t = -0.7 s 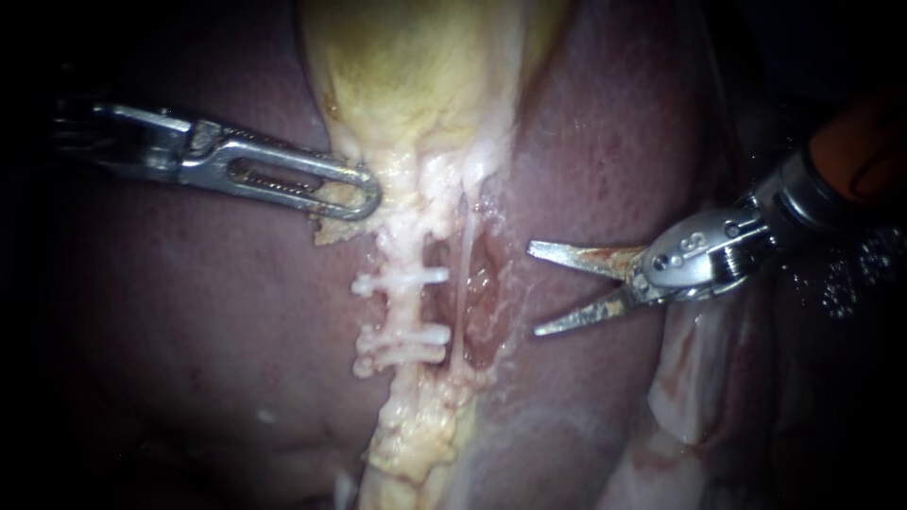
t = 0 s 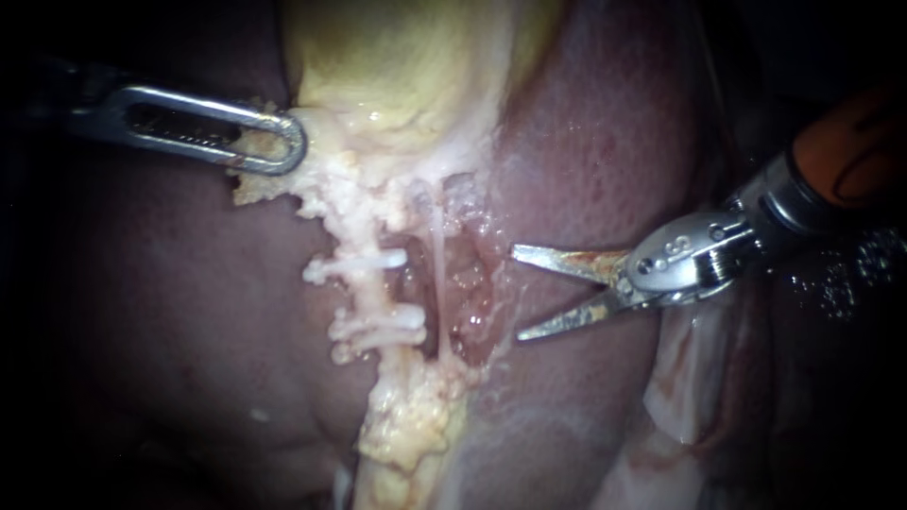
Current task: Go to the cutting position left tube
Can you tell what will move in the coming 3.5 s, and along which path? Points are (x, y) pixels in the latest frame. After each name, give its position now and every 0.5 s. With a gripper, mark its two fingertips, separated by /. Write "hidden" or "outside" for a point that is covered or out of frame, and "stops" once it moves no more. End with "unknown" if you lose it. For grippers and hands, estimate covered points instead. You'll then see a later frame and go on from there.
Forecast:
pale tube with white clips: (370, 285) (373, 287) (376, 289) (376, 290) (371, 292) (360, 293) (346, 293) (336, 324)
left gripper: (305, 143)/(299, 152) (310, 146)/(304, 155) (315, 150)/(309, 158) (316, 150)/(311, 159) (317, 152)/(312, 160) (318, 153)/(312, 162) stops
right gripper: (512, 252)/(517, 337) (463, 257)/(473, 337) (415, 262)/(428, 337) (386, 271)/(397, 347) (346, 282)/(342, 352) (290, 272)/(296, 339) (264, 271)/(268, 341) (255, 312)/(261, 390)

